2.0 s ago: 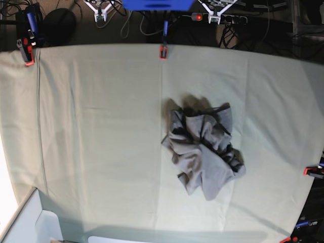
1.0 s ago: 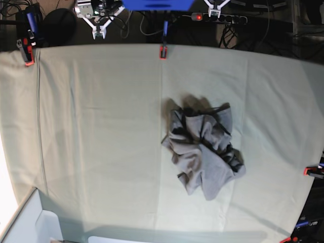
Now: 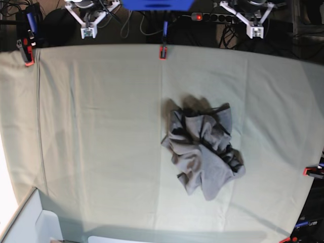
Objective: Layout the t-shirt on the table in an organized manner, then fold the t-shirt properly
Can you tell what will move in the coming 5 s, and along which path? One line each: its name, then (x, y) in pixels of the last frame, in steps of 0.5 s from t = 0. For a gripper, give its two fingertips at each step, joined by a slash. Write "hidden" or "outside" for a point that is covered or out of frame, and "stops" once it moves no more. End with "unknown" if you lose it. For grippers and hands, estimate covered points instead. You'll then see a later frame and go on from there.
grey t-shirt: (204, 148) (204, 148) (204, 148) (204, 148) (204, 148) (207, 145) (224, 132) (242, 122) (250, 120) (250, 121) (230, 124)
robot's left gripper: (240, 20)/(240, 20) (246, 58)/(246, 58) (253, 90)/(232, 92) (247, 130)/(228, 135) (226, 138)/(208, 143) (238, 140)/(237, 140) (319, 96)/(319, 96) outside outside outside outside
robot's right gripper: (100, 15)/(99, 15) (91, 60)/(90, 60) (113, 94)/(112, 94) (121, 98)/(104, 100) (119, 98)/(101, 100) (119, 100)/(101, 103) (129, 107)/(111, 110) (155, 118)/(131, 126) (181, 134)/(161, 144) (186, 126)/(168, 137) (184, 131)/(183, 131)

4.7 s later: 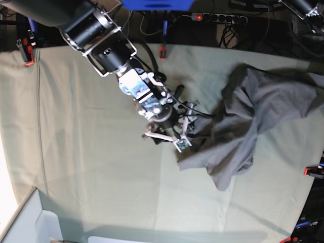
grey t-shirt: (250, 121) (217, 126) (183, 131) (163, 132) (164, 129) (164, 129) (164, 129) (165, 133) (159, 144) (147, 148) (140, 145)
robot's left gripper: outside outside (309, 131)/(309, 132) (282, 126)/(261, 132) (282, 118)/(256, 126) (294, 102)/(269, 111) (305, 91)/(281, 101) (306, 92)/(282, 102) (306, 94)/(282, 104) (293, 108)/(266, 116) (253, 114)/(225, 119)
robot's right gripper: (189, 127)/(173, 137) (177, 140)/(176, 141) (80, 174)/(79, 174) (61, 147)/(60, 147) (66, 124)/(50, 124) (117, 158)/(92, 165) (161, 148)/(141, 159) (152, 159)/(152, 159) (93, 212)/(92, 212) (56, 204)/(55, 204) (40, 170)/(40, 170)

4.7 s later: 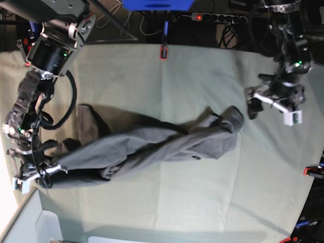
grey t-shirt: (142, 147) (139, 144) (136, 142) (139, 142) (157, 147) (169, 151) (166, 153) (163, 154) (161, 153) (161, 153) (173, 151)
robot's left gripper: (279, 112)/(251, 117) (240, 111)/(213, 117) (232, 121)/(216, 125) (245, 153)/(244, 153) (296, 197)/(295, 197) (321, 189)/(320, 189) (273, 220)/(273, 220) (270, 208)/(258, 215) (236, 131)/(224, 138) (230, 143)/(222, 148) (269, 142)/(268, 142)
robot's right gripper: (45, 184)/(44, 184) (40, 166)/(39, 166) (41, 152)/(40, 151) (41, 148)/(41, 148) (28, 164)/(27, 164) (36, 164)/(35, 164) (56, 194)/(55, 194) (70, 192)/(53, 189) (73, 158)/(55, 157) (73, 133)/(55, 132) (77, 133)/(59, 132)

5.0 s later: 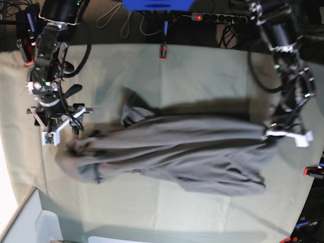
grey t-shirt: (173, 151) (187, 147) (201, 143) (207, 140) (205, 138) (202, 137) (198, 126) (195, 119) (195, 119) (194, 120) (191, 128)
robot's left gripper: (269, 142)/(268, 142) (305, 121)/(304, 122) (304, 120)/(304, 121) (304, 120)/(303, 121) (306, 121)/(305, 122) (309, 124)/(309, 125) (306, 112)/(305, 113) (302, 104)/(301, 105) (301, 104)/(300, 105) (301, 104)/(300, 105) (303, 138)/(302, 138)
robot's right gripper: (77, 133)/(59, 132) (109, 122)/(91, 125) (109, 131)/(91, 133) (111, 135)/(110, 135) (84, 164)/(83, 164) (78, 135)/(77, 135) (87, 90)/(86, 90) (91, 71)/(77, 74) (106, 87)/(89, 91) (111, 79)/(95, 82) (95, 107)/(94, 107)

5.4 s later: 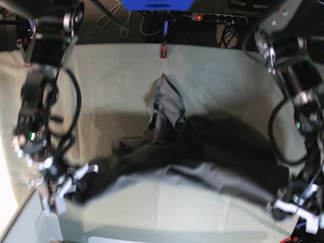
grey t-shirt: (182, 157) (162, 200) (159, 222) (152, 213) (148, 168) (154, 151) (156, 147) (156, 146) (156, 146) (156, 143) (156, 140)
robot's left gripper: (279, 213)/(278, 214) outside outside outside (252, 149)/(251, 149) (263, 120)/(262, 121) (266, 106)/(252, 113) (264, 97)/(246, 105) (262, 107)/(246, 117) (252, 107)/(251, 107) (259, 107)/(258, 108)
robot's right gripper: (79, 199)/(79, 199) outside outside (39, 230)/(38, 230) (50, 121)/(49, 121) (51, 110)/(50, 110) (49, 106)/(33, 107) (59, 83)/(43, 84) (65, 73)/(49, 75) (74, 75)/(63, 76) (45, 75)/(44, 75)

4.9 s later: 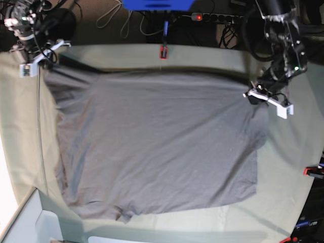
grey t-shirt: (156, 140) (156, 140) (156, 140) (157, 140) (157, 140) (156, 140) (156, 140) (157, 140) (157, 138) (159, 134) (162, 129)
robot's left gripper: (254, 101)/(253, 102) (262, 102)/(254, 106) (246, 117)/(237, 122) (275, 86)/(266, 91) (252, 89)/(244, 95) (248, 95)/(239, 101) (264, 94)/(256, 101) (261, 95)/(256, 100) (266, 92)/(265, 93) (279, 73)/(279, 73) (289, 66)/(288, 67)
robot's right gripper: (50, 69)/(49, 69) (53, 75)/(51, 75) (51, 84)/(50, 84) (52, 84)/(50, 84) (52, 84)/(50, 84) (51, 84)/(50, 84) (51, 84)/(50, 84) (51, 84)/(50, 84) (50, 86)/(49, 86) (52, 66)/(51, 66) (55, 53)/(53, 53)

